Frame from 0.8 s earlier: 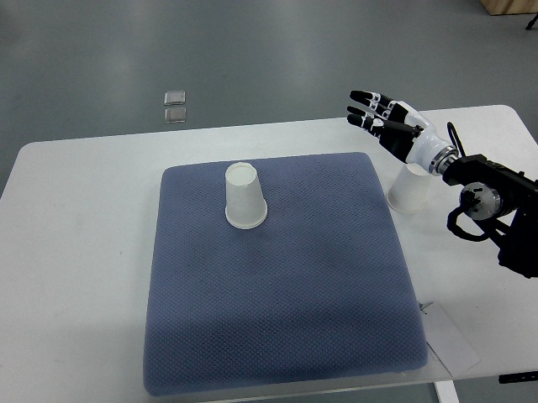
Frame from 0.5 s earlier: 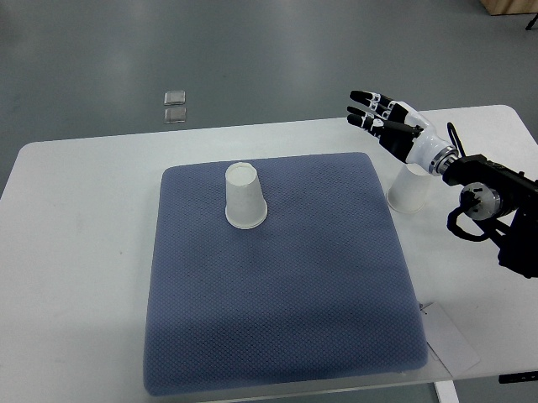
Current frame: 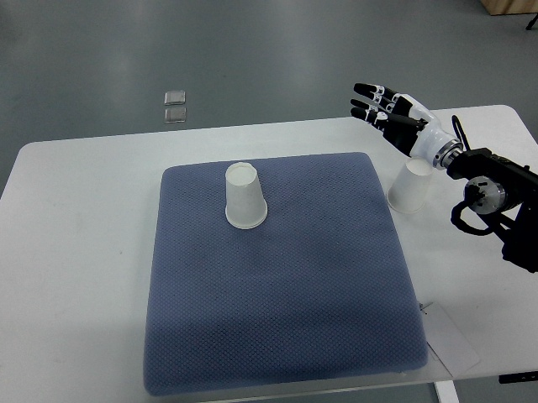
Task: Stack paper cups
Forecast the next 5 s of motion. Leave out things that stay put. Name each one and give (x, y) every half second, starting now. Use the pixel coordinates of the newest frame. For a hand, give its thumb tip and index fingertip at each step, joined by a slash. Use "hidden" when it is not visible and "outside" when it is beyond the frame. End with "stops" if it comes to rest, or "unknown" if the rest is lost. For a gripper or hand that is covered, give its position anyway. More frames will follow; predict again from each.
white paper cup: (411, 185) (411, 185) (411, 185) (411, 185) (411, 185) (411, 185) (411, 185) (411, 185) (411, 185) (409, 179) (400, 137)
five-fingered robot hand: (352, 112)/(355, 87) (352, 109)/(355, 85) (363, 108)/(365, 85) (396, 113)/(395, 81) (422, 149)/(409, 114) (416, 179)/(398, 146) (418, 187)/(400, 155) (419, 186)/(401, 156) (416, 191)/(399, 164) (412, 185)/(397, 162) (403, 143)/(388, 119)

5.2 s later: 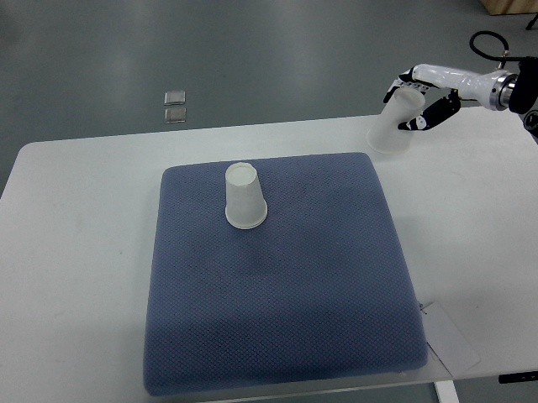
white paper cup: (396, 121) (316, 130) (237, 138) (228, 145) (237, 151) (241, 157) (244, 166) (245, 175) (245, 189) stops
five-fingered robot hand: (399, 127)/(385, 102) (321, 135)/(300, 111) (242, 144)/(215, 121) (232, 151)/(204, 129) (240, 157)/(213, 136) (244, 162)/(218, 142) (247, 172)/(221, 152) (255, 173)/(224, 152) (287, 125)/(262, 95) (361, 79)/(356, 43) (400, 71)/(408, 45)

